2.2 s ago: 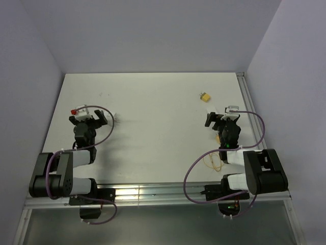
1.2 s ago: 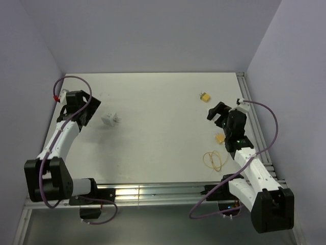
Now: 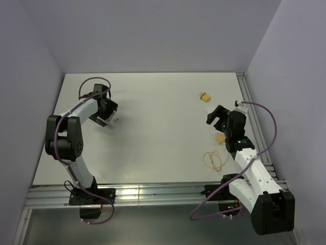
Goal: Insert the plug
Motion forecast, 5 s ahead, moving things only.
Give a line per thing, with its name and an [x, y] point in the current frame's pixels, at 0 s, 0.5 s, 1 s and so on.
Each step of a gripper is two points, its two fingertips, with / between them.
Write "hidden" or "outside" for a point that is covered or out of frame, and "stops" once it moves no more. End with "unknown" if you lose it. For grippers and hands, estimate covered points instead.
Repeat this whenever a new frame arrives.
white cube socket: [111, 119] [118, 119] [137, 120] [150, 129] [159, 139] [160, 145] [161, 147] [161, 147] [160, 146] [157, 144] [154, 144]
white charger plug: [213, 112] [213, 112] [213, 112] [213, 112] [213, 112] [213, 112] [213, 112] [213, 112] [211, 112] [207, 113] [200, 116]
robot's left gripper: [107, 124]/[115, 111] [112, 119]/[120, 112] [136, 121]/[143, 118] [149, 132]/[154, 129] [155, 139]/[160, 136] [155, 146]/[160, 143] [156, 148]/[162, 145] [156, 148]/[162, 146] [154, 147]/[161, 144] [151, 143]/[158, 140] [147, 145]/[160, 141]
robot's right gripper: [209, 115]/[223, 121] [207, 118]/[220, 124] [196, 124]/[208, 128] [194, 125]/[205, 129] [205, 110]/[218, 116] [202, 109]/[216, 110] [203, 111]/[217, 110] [206, 111]/[218, 111] [205, 111]/[215, 111] [201, 111]/[210, 112] [198, 113]/[206, 117]

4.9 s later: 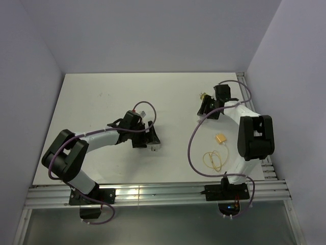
white charger plug: [202, 117] [194, 115] [180, 119] [177, 123] [175, 125] [167, 120] [162, 135] [161, 143] [161, 142] [161, 127] [158, 129]
robot's left gripper: [147, 146]/[159, 142] [147, 132]/[162, 131] [157, 125]/[171, 128] [164, 122]/[177, 124] [168, 122]/[175, 123] [165, 120]/[169, 121] [158, 134]/[160, 136] [159, 140]/[160, 144] [159, 141]/[159, 145] [123, 124]/[135, 121] [125, 143]/[131, 140]
robot's right gripper: [198, 114]/[207, 117] [192, 110]/[199, 115] [179, 113]/[183, 120] [175, 118]/[178, 126] [174, 118]/[177, 126] [174, 117]/[182, 123] [168, 135]/[172, 127] [165, 143]/[165, 135] [162, 143]/[162, 138] [162, 125]/[166, 121] [151, 128]/[154, 122]

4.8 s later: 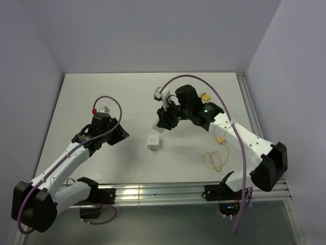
white cube socket: [153, 143] [153, 143] [153, 143] [153, 143] [153, 143] [151, 143] [146, 143] [142, 143] [138, 143] [135, 144] [135, 145]
white charger plug: [160, 125] [155, 136] [153, 139] [153, 138] [153, 138] [151, 139] [145, 140] [141, 140] [136, 140] [133, 141] hidden
robot's left gripper: [123, 138]/[129, 134] [127, 142]/[132, 139] [125, 145]/[131, 141] [124, 144]/[129, 139] [123, 145]/[129, 140] [124, 144]/[130, 140] [125, 146]/[130, 142] [126, 147]/[130, 143] [126, 146]/[129, 143] [125, 145]/[128, 142] [122, 145]/[127, 141]
robot's right gripper: [157, 125]/[160, 120] [151, 139]/[152, 133] [151, 139]/[152, 133] [152, 139]/[152, 133] [151, 139]/[151, 133] [150, 140]/[150, 134] [144, 140]/[145, 134] [141, 140]/[141, 134] [134, 143]/[135, 137] [132, 143]/[134, 138] [130, 143]/[133, 136]

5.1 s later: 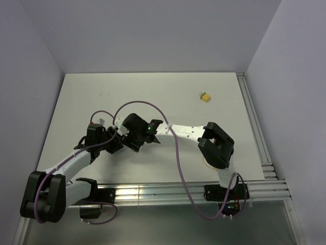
white cube socket: [135, 145] [136, 145] [136, 145] [136, 145] [136, 145] [139, 147] [142, 148] [143, 150] stops
white charger plug: hidden [135, 141] [135, 141] [135, 141] [135, 141] [141, 144] [149, 151] [150, 158] stops
robot's left gripper: [123, 146]/[128, 141] [120, 148]/[127, 141] [108, 149]/[117, 139] [105, 148]/[114, 138] [106, 148]/[114, 138] [106, 147]/[115, 137] [108, 144]/[117, 135] [109, 144]/[118, 135] [111, 144]/[120, 136] [113, 143]/[122, 135] [115, 140]/[124, 133]
robot's right gripper: [133, 148]/[138, 137] [136, 135]/[145, 121] [132, 139]/[138, 127] [131, 140]/[136, 130] [132, 142]/[134, 136] [138, 144]/[141, 139] [147, 151]/[151, 146] [149, 165]/[154, 161] [146, 160]/[161, 150] [182, 113]/[198, 117] [214, 127]/[225, 136]

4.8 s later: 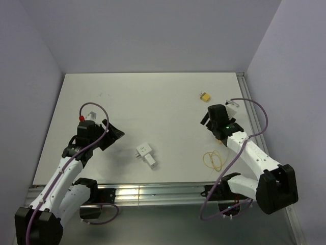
orange-yellow corded charger: [221, 138] [221, 138] hidden hidden [179, 127] [165, 135] [161, 138] [161, 138] [160, 137] [157, 132] [153, 131]
thin yellow cable: [215, 159] [215, 159] [216, 157] [218, 155] [198, 147] [178, 153] [176, 157] [179, 158] [179, 157] [174, 142] [174, 143]
robot's left gripper: [114, 140]/[123, 133] [116, 141]/[125, 134] [116, 141]/[125, 133] [116, 140]/[125, 133] [129, 133]/[136, 128] [144, 134]/[150, 129] [152, 138]/[157, 134] [155, 141]/[159, 138] [157, 139]/[159, 137] [153, 133]/[156, 133] [150, 131]/[151, 132]
robot's right gripper: [207, 120]/[219, 128] [217, 133]/[226, 142] [217, 135]/[225, 143] [218, 133]/[224, 138] [192, 127]/[199, 127] [162, 141]/[167, 136] [158, 146]/[163, 140] [157, 144]/[163, 138] [158, 143]/[164, 138] [161, 139]/[167, 135] [157, 141]/[159, 139]

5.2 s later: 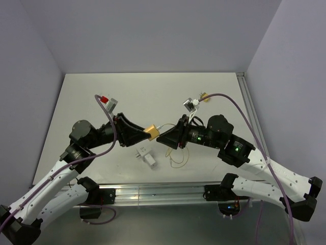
orange-yellow corded charger: [152, 132] [150, 132] [142, 122] [139, 117] [139, 117] [140, 119] [141, 119] [143, 123] [147, 133] [144, 139] [143, 143]
thin yellow cable: [175, 148] [168, 136] [160, 133] [162, 126] [156, 125] [164, 130] [164, 130] [155, 129] hidden [159, 137] [159, 137]
robot's left gripper: [150, 132]/[150, 134] [149, 132]/[149, 135] [140, 123]/[143, 125] [135, 116]/[139, 118] [137, 117]/[141, 120] [138, 119]/[142, 121] [138, 119]/[142, 121] [117, 115]/[133, 118] [118, 134]/[123, 132] [114, 149]/[121, 144] [121, 149]/[126, 144]
robot's right gripper: [157, 138]/[159, 136] [156, 134]/[159, 131] [151, 122]/[158, 124] [142, 114]/[151, 120] [138, 113]/[148, 119] [138, 113]/[146, 118] [138, 114]/[145, 118] [142, 116]/[149, 118] [145, 128]/[153, 125] [136, 141]/[144, 137] [138, 141]/[146, 137]

